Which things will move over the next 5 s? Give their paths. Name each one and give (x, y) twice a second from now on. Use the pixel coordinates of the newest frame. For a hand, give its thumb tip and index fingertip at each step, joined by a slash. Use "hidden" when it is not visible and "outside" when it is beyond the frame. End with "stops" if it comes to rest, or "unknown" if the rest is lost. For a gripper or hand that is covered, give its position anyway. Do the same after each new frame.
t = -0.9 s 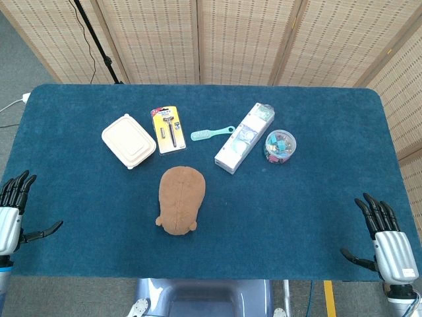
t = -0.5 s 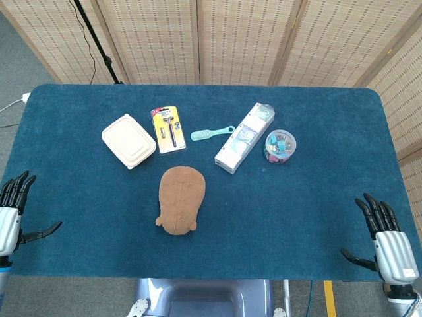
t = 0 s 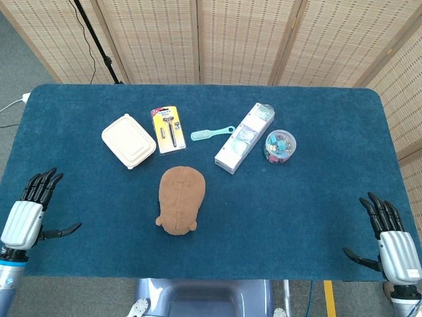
left robot hand: (81, 223)/(63, 174) (137, 221)/(131, 167) (181, 208)/(178, 159) (201, 205)/(197, 162) (210, 198)/(204, 157) (215, 196)/(210, 156) (215, 194)/(209, 156) (217, 195)/(211, 157) (217, 194)/(211, 157) (216, 193)/(209, 157) (214, 191)/(209, 149)
right robot hand: (343, 248)/(360, 198) (345, 248)/(363, 197) (344, 246)/(361, 195) (346, 244)/(364, 193) (349, 242)/(369, 192) (351, 240)/(372, 191) stops

